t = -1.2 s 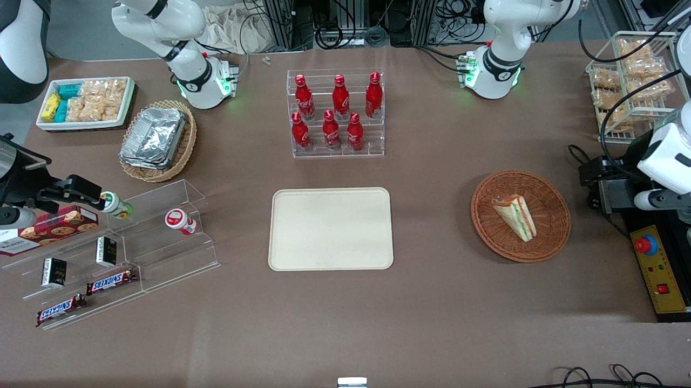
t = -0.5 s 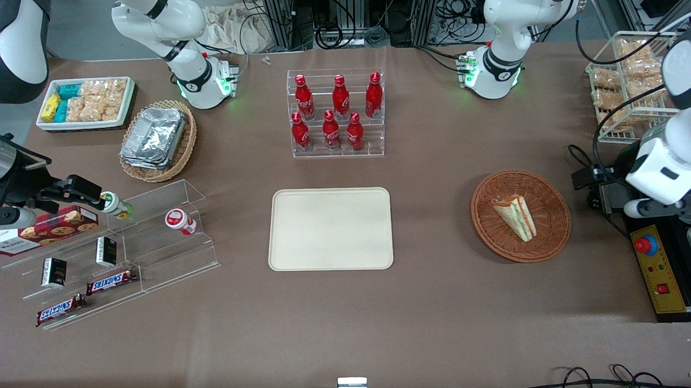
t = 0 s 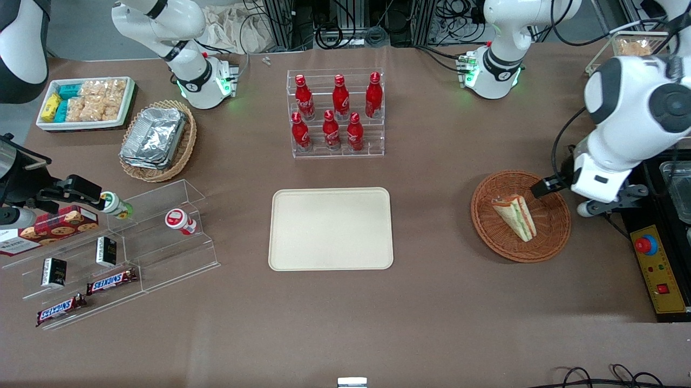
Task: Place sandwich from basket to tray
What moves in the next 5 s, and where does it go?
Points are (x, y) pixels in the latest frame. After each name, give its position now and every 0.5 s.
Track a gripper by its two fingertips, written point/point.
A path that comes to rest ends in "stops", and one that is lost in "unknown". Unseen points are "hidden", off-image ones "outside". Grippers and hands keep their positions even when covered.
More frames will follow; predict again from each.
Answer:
wrapped triangular sandwich: (516, 216) (516, 216) (516, 216) (516, 216) (521, 212) (534, 204) (510, 200) (460, 206) hidden hidden hidden
gripper: (536, 196)/(568, 184) (518, 206)/(543, 189) (513, 221)/(533, 202) (509, 223)/(526, 205) (517, 217)/(524, 209) (545, 205)/(548, 201) (517, 201)/(521, 198) (458, 202)/(463, 199) (410, 210)/(414, 209) (380, 223)/(384, 222) (373, 225)/(377, 225)

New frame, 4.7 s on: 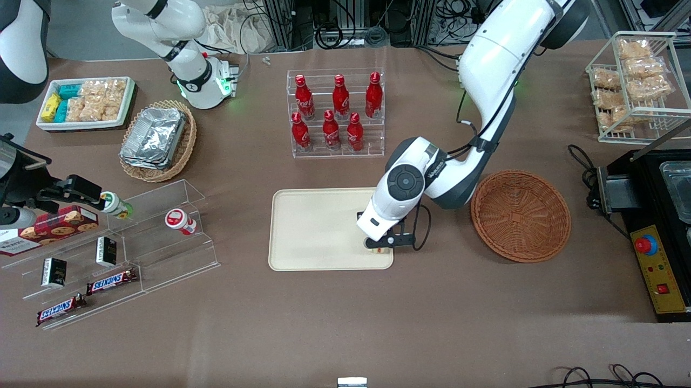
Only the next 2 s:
gripper: (374, 224)/(379, 224) (372, 226)/(378, 226) (376, 225)/(404, 221) (443, 211)/(477, 200) (515, 205)/(553, 199)

